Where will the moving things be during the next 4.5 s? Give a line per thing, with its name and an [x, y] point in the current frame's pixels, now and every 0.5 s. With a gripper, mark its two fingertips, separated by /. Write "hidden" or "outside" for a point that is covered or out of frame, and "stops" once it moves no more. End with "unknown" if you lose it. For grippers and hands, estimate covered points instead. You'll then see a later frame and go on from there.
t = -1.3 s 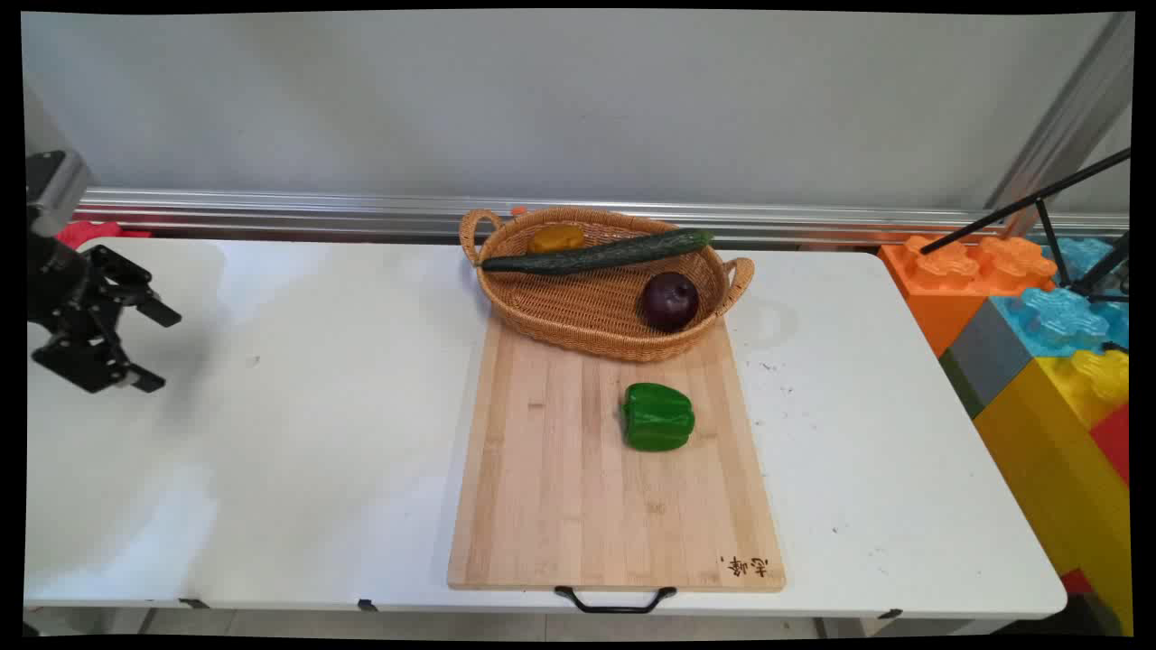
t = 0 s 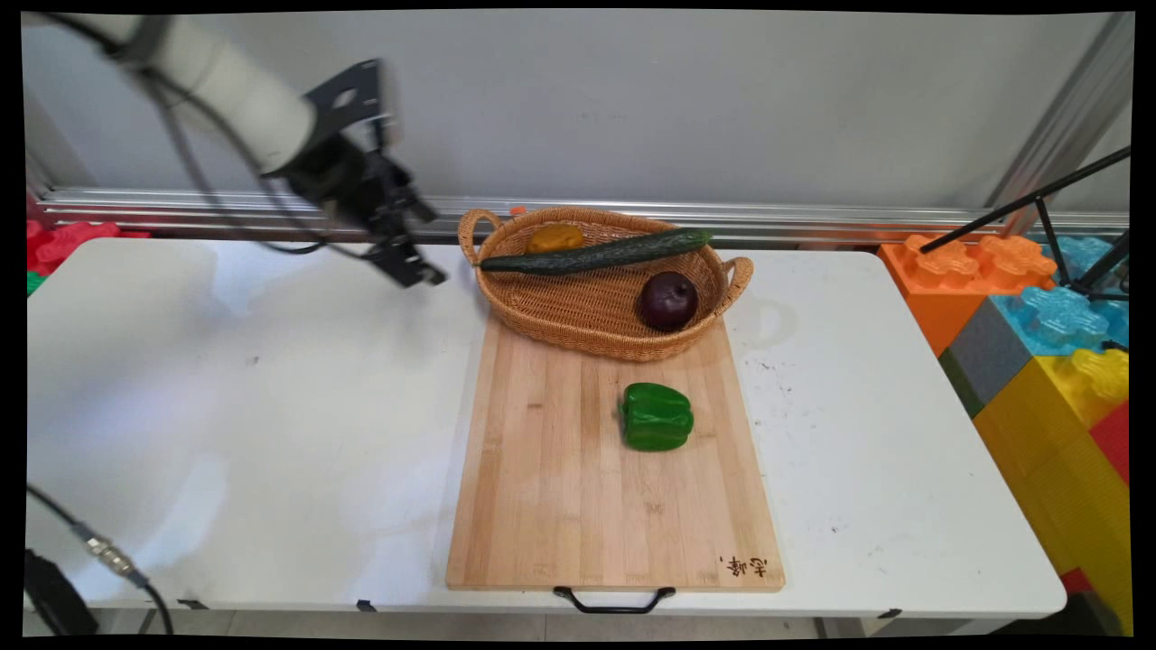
dark green cucumber: [598, 255] [598, 255] [598, 255] [598, 255] [601, 255] [605, 245] [619, 266] [609, 373] [601, 471] [609, 502]
black robot gripper: [443, 280]/[433, 217] [531, 261]/[520, 200] [573, 267]/[562, 211] [597, 284]/[586, 232] [604, 272]/[598, 241] [610, 259]/[605, 230] [615, 285]/[611, 251] [597, 394]/[598, 358] [584, 494]/[587, 456] [591, 525]/[594, 487]

